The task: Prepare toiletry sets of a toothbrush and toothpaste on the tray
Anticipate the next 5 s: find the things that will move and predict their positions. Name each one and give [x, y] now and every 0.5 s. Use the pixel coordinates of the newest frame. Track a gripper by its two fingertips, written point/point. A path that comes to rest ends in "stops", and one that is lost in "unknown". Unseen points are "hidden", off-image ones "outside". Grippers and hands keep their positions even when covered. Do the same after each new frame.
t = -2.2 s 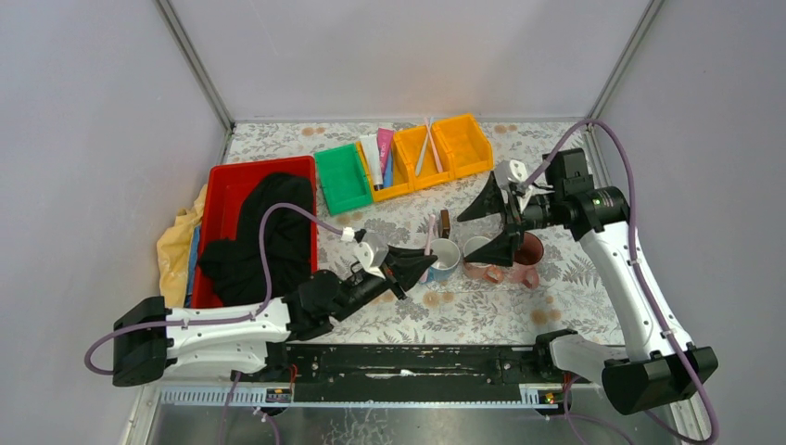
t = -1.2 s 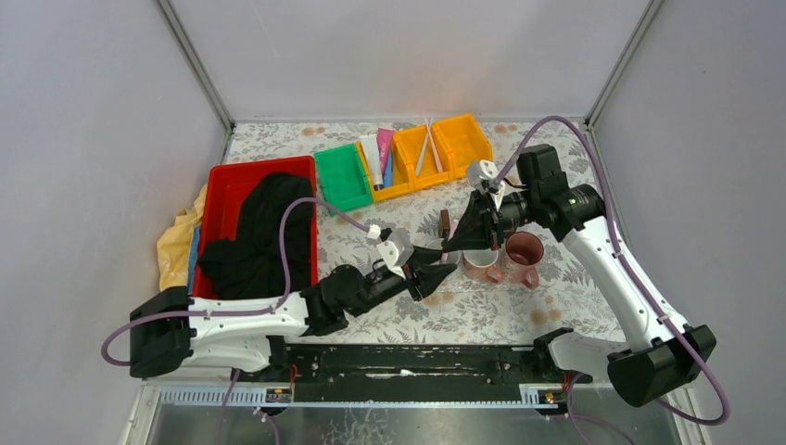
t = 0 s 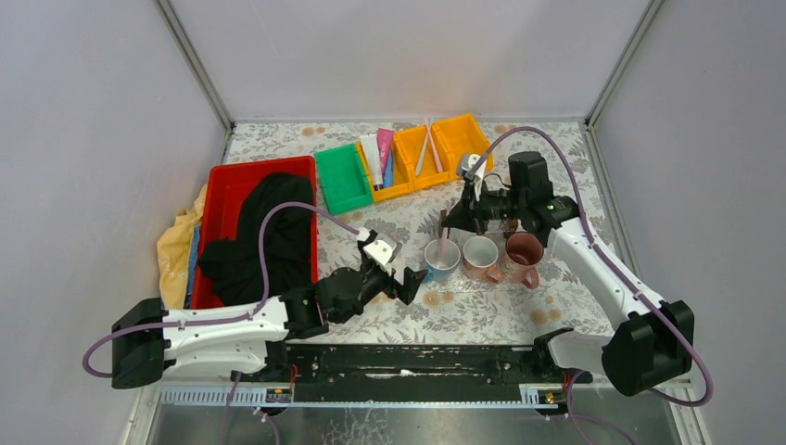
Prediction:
pink toothbrush: [443, 238] [442, 236] [430, 250] stops
robot's left gripper: [397, 248]/[428, 271] [392, 250]/[422, 272] [390, 248]/[421, 269] [393, 243]/[423, 262] [397, 215]/[425, 231] [406, 183]/[435, 193] [410, 151]/[438, 157] [422, 132]/[438, 134] [419, 141]/[428, 142] stops
robot's right gripper: [442, 222]/[442, 222] [438, 232]/[439, 231] [437, 242]/[440, 234] [449, 238]/[455, 219] [479, 223]/[490, 205] [482, 226]/[494, 208] stops

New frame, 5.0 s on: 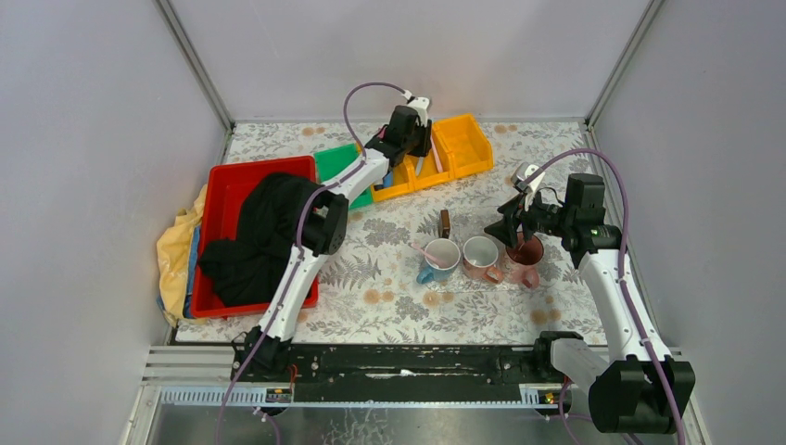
light blue toothbrush: [424, 148] [424, 148] hidden hidden hidden hidden hidden hidden [427, 165] stops
pink toothbrush: [434, 145] [434, 145] [434, 145] hidden hidden hidden hidden hidden [438, 163] stops
robot's left gripper: [420, 141]/[428, 143] [426, 147]/[431, 150] [423, 154]/[434, 159] [430, 157]/[446, 167] [437, 164]/[449, 175] [441, 175]/[448, 183] [440, 188]/[447, 196] [439, 151]/[449, 157] [430, 151]/[439, 154] [425, 156]/[435, 161] [427, 159]/[429, 160]

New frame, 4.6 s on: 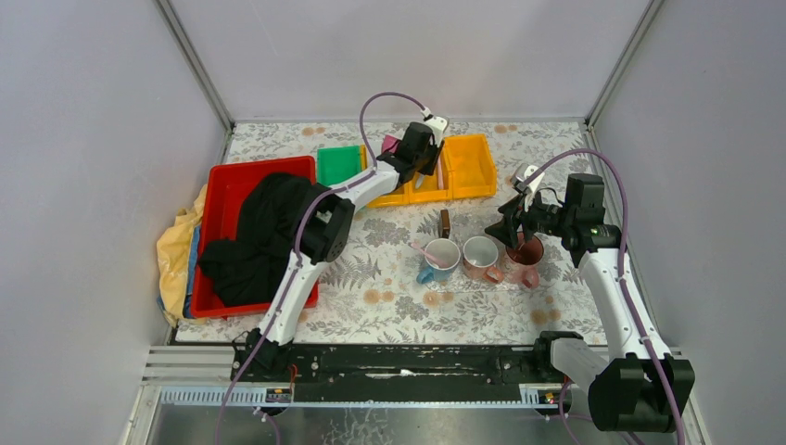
light blue toothbrush: [427, 165] [425, 162] hidden hidden [425, 140] [429, 179] [447, 216] [453, 219] [459, 222] [465, 225] [471, 228]
robot's left gripper: [426, 157]/[434, 161] [426, 158]/[429, 159] [423, 120]/[425, 121] [423, 134]/[426, 136] [423, 138]/[426, 140] [429, 185]/[430, 187] [449, 219]/[450, 222] [459, 228]/[461, 231] [463, 228]/[465, 230] [445, 220]/[463, 241] [407, 227]/[434, 250]
robot's right gripper: [485, 230]/[498, 210] [485, 230]/[498, 211] [486, 231]/[498, 211] [484, 231]/[497, 212] [480, 235]/[489, 214] [478, 232]/[480, 210] [472, 224]/[470, 196] [463, 225]/[459, 203] [457, 220]/[456, 214] [458, 218]/[458, 218] [467, 220]/[467, 220]

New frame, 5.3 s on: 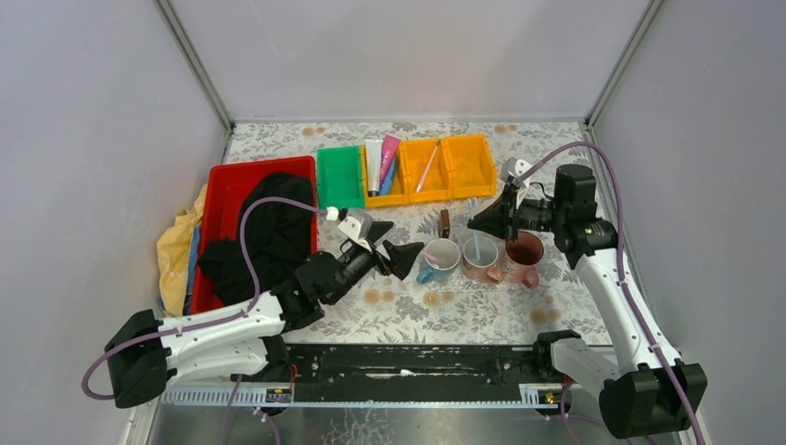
pink toothbrush: [427, 167] [427, 167] [427, 167] [427, 167] [427, 167] [427, 167] [427, 167] [427, 167] [426, 164] [419, 146] [419, 157]
robot's left gripper: [394, 225]/[423, 243] [392, 226]/[421, 242] [391, 224]/[420, 239] [392, 210]/[419, 222] [414, 159]/[436, 162] [424, 147]/[438, 149] [423, 159]/[434, 162] [427, 163]/[435, 166] [429, 168]/[429, 168] [425, 140]/[425, 140] [425, 163]/[425, 163]
robot's right gripper: [469, 222]/[469, 222] [471, 222]/[471, 222] [473, 231]/[474, 230] [472, 242]/[478, 231] [480, 233]/[489, 218] [482, 233]/[491, 218] [483, 233]/[493, 218] [483, 233]/[493, 218] [484, 233]/[494, 218] [483, 233]/[493, 218] [477, 236]/[482, 218]

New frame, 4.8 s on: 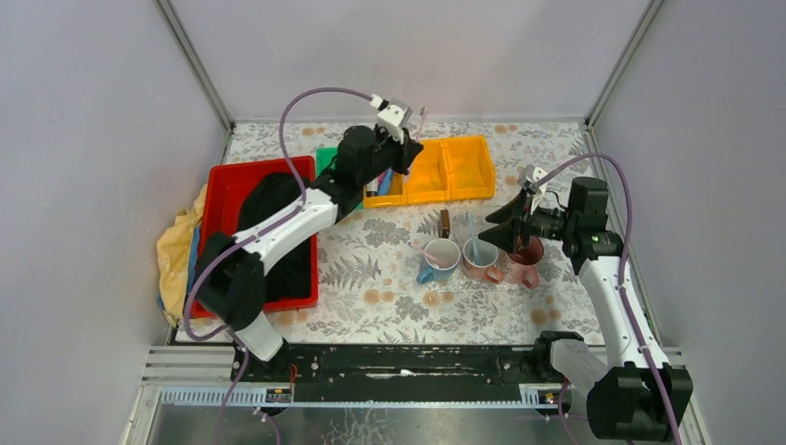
pink toothbrush: [415, 140] [427, 189] [448, 201] [462, 210] [467, 215] [474, 219] [495, 220] [511, 218] [516, 223] [517, 230] [518, 238]
robot's left gripper: [422, 143]/[422, 144] [438, 187]/[438, 187] [464, 200]/[464, 200] [474, 206]/[474, 206] [479, 210]/[479, 210] [451, 212]/[471, 236] [407, 217]/[430, 239] [379, 226]/[407, 244] [371, 228]/[399, 244] stops
robot's right gripper: [479, 235]/[486, 219] [481, 220]/[484, 198] [471, 205]/[471, 187] [466, 197]/[467, 187] [465, 193]/[465, 192] [468, 201]/[468, 200] [491, 204]/[491, 203] [510, 198]/[510, 198] [520, 194]/[521, 193] [523, 208]/[524, 207] [519, 218]/[529, 212]

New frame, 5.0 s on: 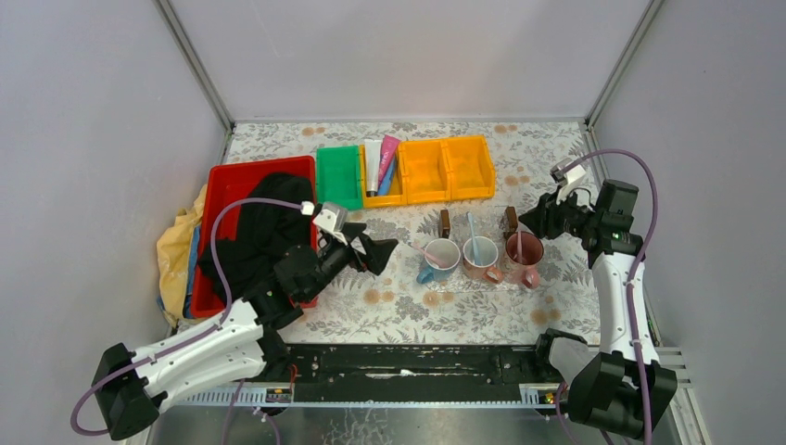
robot's left gripper: [367, 226]/[397, 240] [366, 198]/[395, 207] [372, 164]/[403, 165] [372, 152]/[405, 151] [365, 154]/[392, 158] [364, 158]/[382, 163] [369, 160]/[378, 163] [373, 160]/[374, 161] [371, 152]/[373, 152] [371, 143]/[373, 143] [370, 135]/[371, 135]

